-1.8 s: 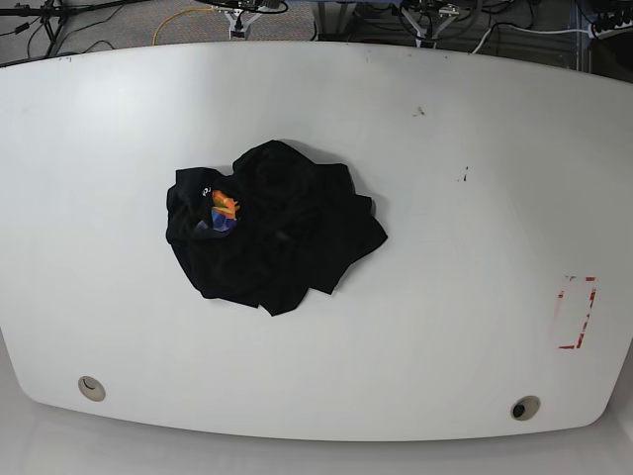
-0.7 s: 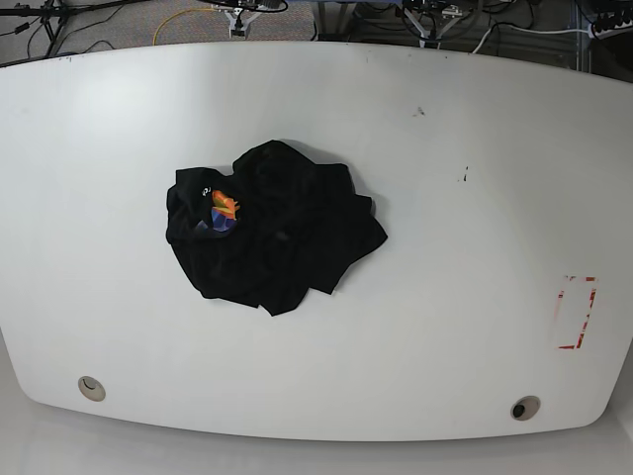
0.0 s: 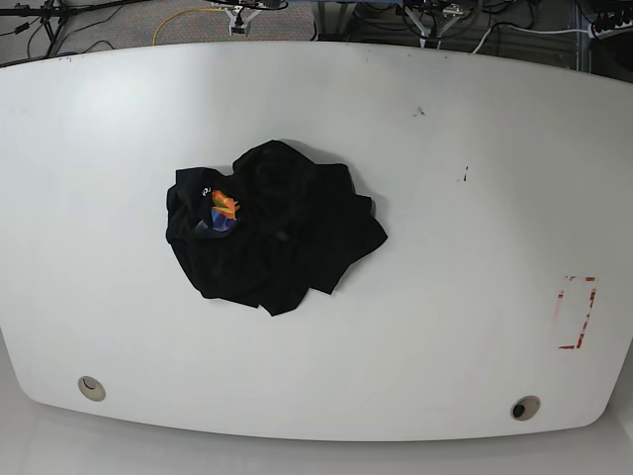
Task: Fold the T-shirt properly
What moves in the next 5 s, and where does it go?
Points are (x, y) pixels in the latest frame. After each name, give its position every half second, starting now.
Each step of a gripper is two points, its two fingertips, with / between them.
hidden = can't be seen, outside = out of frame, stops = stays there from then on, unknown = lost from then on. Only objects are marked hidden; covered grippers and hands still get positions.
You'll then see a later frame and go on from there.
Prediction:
robot's left gripper: (433, 16)/(409, 12) (433, 9)/(408, 6) (434, 10)/(409, 6) (433, 7)/(410, 3) (433, 9)/(409, 5) (434, 9)/(410, 5) (438, 8)/(414, 5) stops

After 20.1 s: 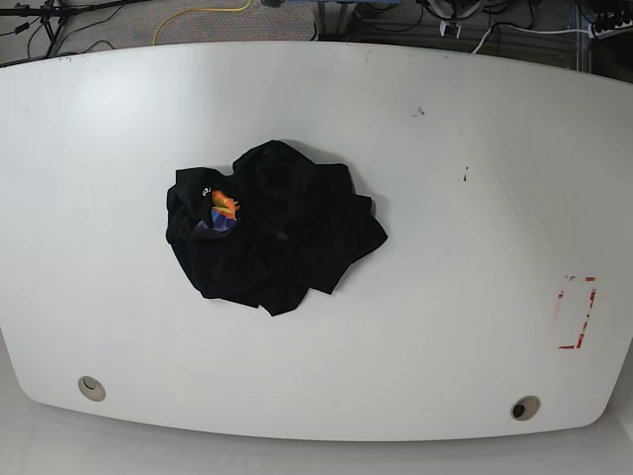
robot's left gripper: (452, 9)/(429, 5) (452, 1)/outside (452, 1)/outside (452, 0)/outside outside outside stops

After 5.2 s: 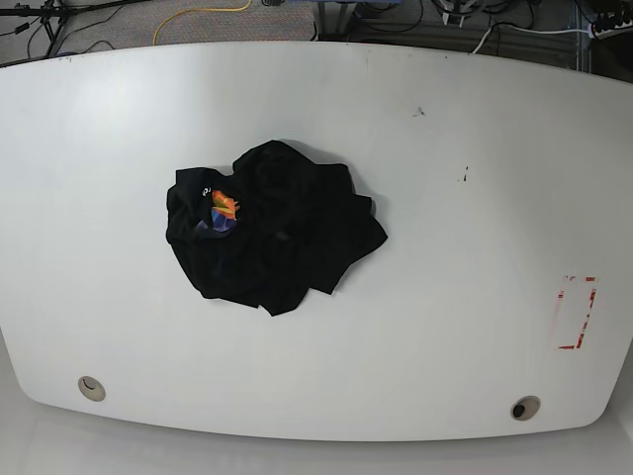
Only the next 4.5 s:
robot's left gripper: outside outside outside outside outside (456, 1)/outside (461, 0)/outside (459, 9)/(441, 5) (460, 12)/(442, 8) (460, 17)/(441, 13)

